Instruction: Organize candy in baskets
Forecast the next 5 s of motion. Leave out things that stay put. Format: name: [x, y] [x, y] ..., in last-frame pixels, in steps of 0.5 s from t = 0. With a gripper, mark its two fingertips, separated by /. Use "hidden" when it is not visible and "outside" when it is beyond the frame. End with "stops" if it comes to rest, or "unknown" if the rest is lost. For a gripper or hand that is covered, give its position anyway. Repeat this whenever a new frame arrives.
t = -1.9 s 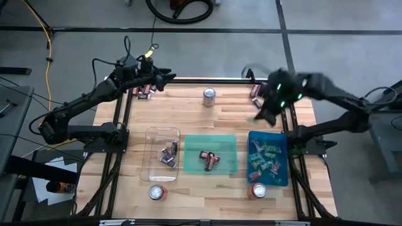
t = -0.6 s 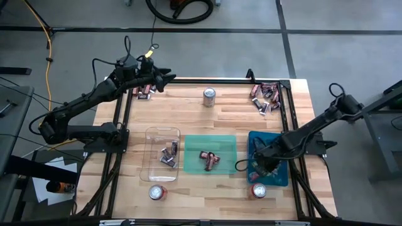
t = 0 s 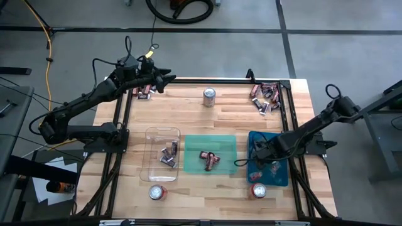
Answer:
robot's left gripper: [171, 71]/[175, 76] [171, 71]/[175, 76] [171, 71]/[175, 76] [171, 69]/[176, 74] [171, 73]/[175, 78] [162, 97]/[155, 100] [168, 77]/[171, 77] [142, 87]/[151, 90] [142, 86]/[150, 87] [146, 87]/[151, 88] [147, 91]/[152, 92]
robot's right gripper: [267, 157]/[267, 157] [262, 160]/[262, 160] [262, 167]/[268, 163] [258, 130]/[267, 126] [254, 114]/[263, 112] [252, 107]/[261, 104] [252, 109]/[260, 106] stops

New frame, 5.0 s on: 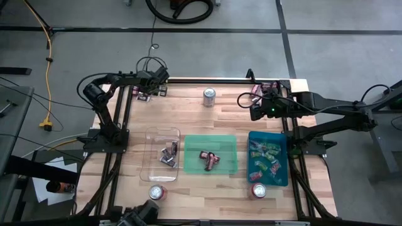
brown wrapped candy bar: hidden hidden hidden [206, 118] [212, 144] [212, 150] hidden [191, 148] stops
robot's left gripper: [147, 91]/[152, 92] [150, 87]/[150, 87] [167, 88]/[167, 88] [201, 122]/[201, 122] [207, 147]/[207, 147] [206, 150]/[206, 152] [202, 128]/[203, 136] [167, 82]/[172, 88] [160, 87]/[164, 90] [161, 83]/[164, 85] [159, 80]/[163, 82]
robot's right gripper: [251, 110]/[260, 108] [252, 110]/[260, 108] [252, 110]/[260, 107] [251, 110]/[259, 108] [248, 110]/[256, 109] [248, 111]/[256, 111] [247, 113]/[255, 112] [247, 112]/[256, 112] [246, 98]/[256, 99] [251, 93]/[259, 94] [253, 93]/[261, 97]

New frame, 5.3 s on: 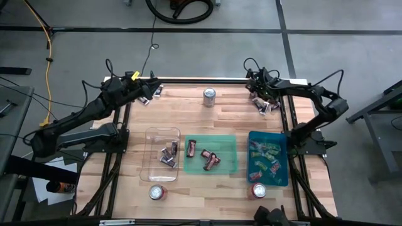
brown wrapped candy bar: [255, 91] hidden hidden [217, 120] [215, 141] [218, 145] [220, 147] stops
robot's left gripper: [158, 79]/[162, 81] [158, 79]/[162, 81] [158, 77]/[161, 79] [157, 76]/[162, 79] [157, 76]/[162, 79] [157, 76]/[162, 80] [157, 77]/[162, 81] [157, 77]/[162, 81] [142, 70]/[151, 73] [136, 83]/[145, 84] [134, 87]/[141, 88]
robot's right gripper: [252, 91]/[258, 95] [252, 94]/[255, 95] [242, 76]/[242, 76] [221, 130]/[221, 129] [221, 146]/[221, 145] [224, 147]/[224, 147] [224, 150]/[225, 146] [220, 140]/[221, 130] [222, 114]/[226, 105] stops

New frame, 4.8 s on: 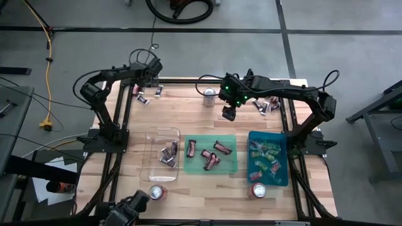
small silver-ended chocolate bar: [143, 100] [143, 100] hidden [144, 101] [144, 101] [147, 108] [155, 112] stops
robot's left gripper: [134, 83]/[142, 84] [131, 90]/[136, 90] [138, 98]/[138, 98] [137, 88]/[137, 88] [136, 93]/[136, 93] [146, 105]/[146, 105] [128, 99]/[128, 99] [137, 100]/[137, 100] [135, 89]/[135, 89] [139, 89]/[139, 89] [146, 101]/[146, 101]
robot's right gripper: [224, 112]/[227, 103] [224, 112]/[227, 103] [228, 119]/[231, 109] [222, 113]/[226, 104] [222, 112]/[227, 104] [222, 111]/[227, 102] [221, 103]/[226, 95] stops

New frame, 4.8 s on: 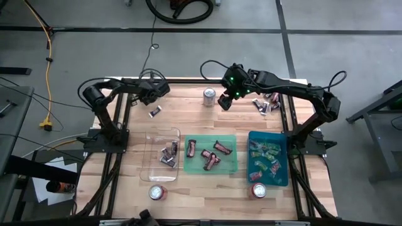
brown wrapped candy bar: hidden [153, 109] [153, 110] [153, 110] [154, 111] [154, 111] [154, 111] hidden [182, 107] stops
robot's left gripper: [142, 96]/[142, 96] [151, 101]/[151, 101] [147, 103]/[149, 104] [150, 103]/[151, 112] [155, 102]/[153, 111] [153, 105]/[149, 113] [156, 107]/[154, 111] [153, 110]/[153, 110] [168, 91]/[168, 91] [178, 96]/[178, 98] [187, 103]/[185, 110]
robot's right gripper: [219, 101]/[225, 94] [218, 100]/[224, 93] [214, 96]/[220, 91] [214, 94]/[221, 91] [214, 93]/[222, 89] [213, 99]/[220, 93] [213, 99]/[221, 93] [214, 98]/[221, 93] [213, 102]/[219, 95] [211, 104]/[216, 97] [211, 104]/[216, 97]

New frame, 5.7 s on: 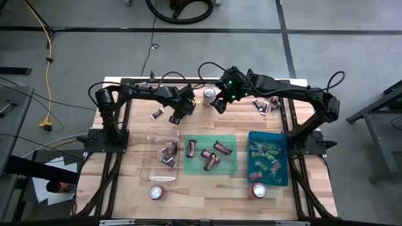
brown wrapped candy bar: [182, 107] hidden [190, 75] [191, 81] [193, 87] [195, 88] [210, 101] [210, 132] [209, 154] [210, 156] [200, 166]
robot's left gripper: [187, 109]/[184, 115] [187, 104]/[187, 105] [191, 71]/[191, 71] [191, 80]/[191, 80] [192, 83]/[192, 83] [192, 83]/[192, 84] [183, 78]/[185, 81] [182, 79]/[184, 83] [182, 86]/[184, 89] stops
robot's right gripper: [211, 104]/[216, 98] [211, 104]/[216, 98] [206, 101]/[210, 93] [197, 96]/[200, 87] [190, 97]/[194, 88] [193, 93]/[193, 92] [215, 100]/[215, 100] [216, 145]/[216, 145] [218, 155]/[219, 154] stops

